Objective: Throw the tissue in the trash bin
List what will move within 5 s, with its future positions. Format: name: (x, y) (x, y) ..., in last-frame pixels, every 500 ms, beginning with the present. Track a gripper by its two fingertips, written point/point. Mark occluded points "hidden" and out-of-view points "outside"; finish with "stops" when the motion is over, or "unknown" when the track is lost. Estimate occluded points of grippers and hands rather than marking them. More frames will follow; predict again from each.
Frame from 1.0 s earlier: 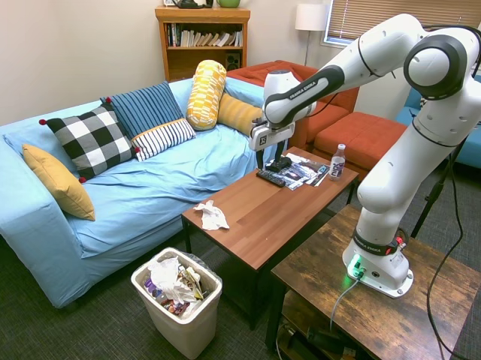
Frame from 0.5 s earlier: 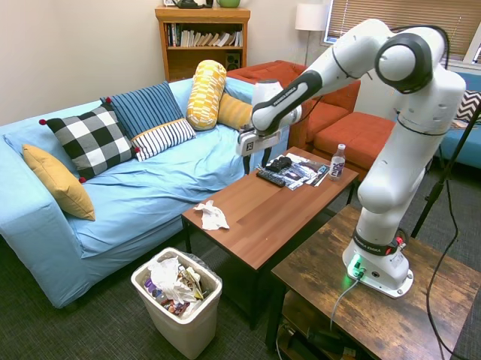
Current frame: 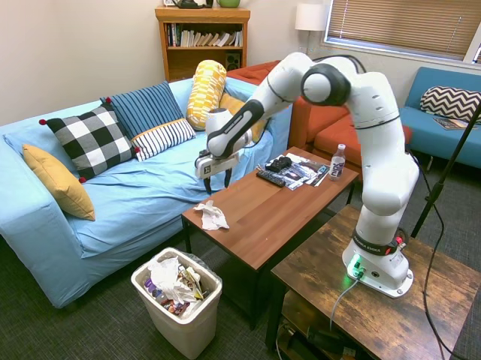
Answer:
crumpled white tissue: (213, 216) (213, 216) (213, 216) (213, 216) (211, 216) (204, 213) (192, 207) (181, 249) (178, 273) stops
robot gripper: (210, 194)/(226, 187) (203, 211)/(219, 203) (205, 213)/(219, 206) (208, 214)/(217, 209) (210, 213)/(214, 211) (204, 207)/(206, 207) (189, 197)/(192, 196) (177, 240)/(179, 239) (175, 262)/(177, 261) (174, 265)/(178, 262) (168, 263)/(177, 254)

